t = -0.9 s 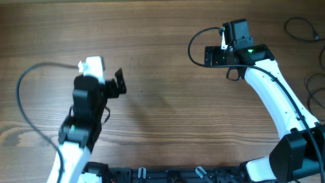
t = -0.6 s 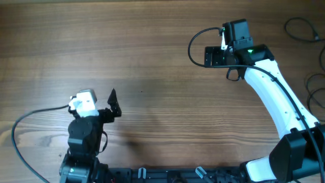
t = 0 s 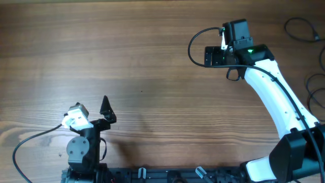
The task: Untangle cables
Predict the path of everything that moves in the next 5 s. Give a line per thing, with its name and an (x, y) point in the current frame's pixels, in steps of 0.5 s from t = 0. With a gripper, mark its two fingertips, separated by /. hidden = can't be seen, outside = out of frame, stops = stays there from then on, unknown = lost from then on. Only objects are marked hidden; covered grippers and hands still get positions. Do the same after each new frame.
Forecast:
robot's right gripper: (207, 57)/(233, 56) (207, 56)/(233, 56) (207, 57)/(233, 56) (207, 56)/(233, 56) (207, 56)/(233, 55) (211, 46)/(237, 44) (234, 70)/(262, 71) (239, 88)/(266, 89) (242, 91)/(270, 92) (238, 93)/(265, 93) (237, 94)/(265, 92)

